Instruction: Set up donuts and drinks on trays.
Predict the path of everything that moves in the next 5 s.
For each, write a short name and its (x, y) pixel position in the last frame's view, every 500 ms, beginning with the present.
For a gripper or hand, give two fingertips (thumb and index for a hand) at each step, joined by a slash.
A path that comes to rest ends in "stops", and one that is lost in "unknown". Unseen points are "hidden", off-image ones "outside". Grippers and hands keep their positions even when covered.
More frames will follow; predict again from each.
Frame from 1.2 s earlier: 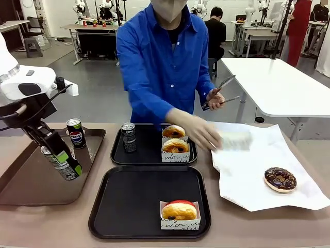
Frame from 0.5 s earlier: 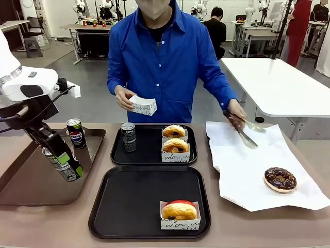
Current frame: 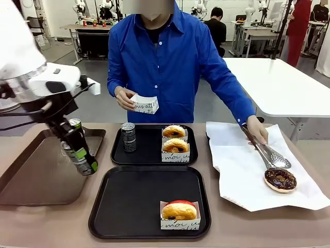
black and green soda can: (79, 157) (105, 147) (124, 151) (127, 160) (130, 170) (131, 176) (114, 180) (96, 177) (78, 173) (121, 172) (128, 171)
chocolate sprinkle donut: (280, 180) (252, 153) (181, 85) (167, 90) (154, 95) (162, 98) (178, 159) (177, 167) (176, 175) stops
white paper box with lettering: (144, 104) (146, 105) (150, 103) (151, 103) (152, 103) (164, 106) (178, 166) (178, 173) (177, 179) stops
metal tongs: (266, 149) (246, 135) (197, 90) (188, 91) (178, 91) (196, 83) (204, 84) (201, 85) (198, 85) (185, 83) (184, 83)
hand on the left: (138, 94)/(135, 104) (139, 95)/(137, 105) (144, 95)/(142, 104) (144, 95)/(143, 104) (144, 95)/(143, 103) (152, 97)/(152, 104) (168, 149)/(164, 164) (151, 132)/(147, 142) (134, 115)/(130, 119) outside outside
hand on the right: (256, 141)/(266, 144) (243, 129)/(247, 134) (207, 88)/(204, 93) (198, 87)/(193, 93) (189, 86)/(181, 93) (201, 86)/(198, 96) (210, 87)/(204, 96) (207, 89)/(200, 97) (203, 90)/(195, 98) (190, 89)/(181, 96) (188, 89)/(180, 97)
robot's left gripper: (82, 155)/(72, 146) (112, 142)/(102, 134) (127, 151)/(118, 142) (132, 160)/(124, 151) (134, 170)/(126, 160) (134, 177)/(126, 168) (114, 180)/(108, 169) (53, 185)/(50, 171) (73, 175)/(68, 163) (122, 172)/(115, 162) (131, 172)/(124, 162)

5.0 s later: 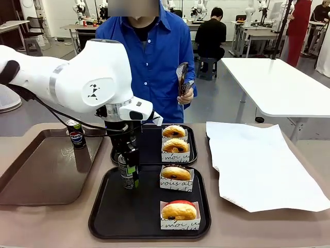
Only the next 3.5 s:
metal tongs: (184, 83) (188, 84) (194, 86) stops
hand on the right: (188, 89)/(180, 97) (193, 90)/(185, 97) (198, 93)/(190, 100) (200, 94)/(191, 101) (200, 94)/(191, 101) (198, 94)/(190, 100) (195, 91)/(191, 99) (191, 89)/(191, 99)
robot's left gripper: (131, 172)/(124, 162) (135, 174)/(123, 161) (134, 164)/(120, 150) (108, 164)/(92, 148) (94, 162)/(74, 150) (93, 159)/(74, 148) (50, 130)/(35, 137) (0, 148)/outside

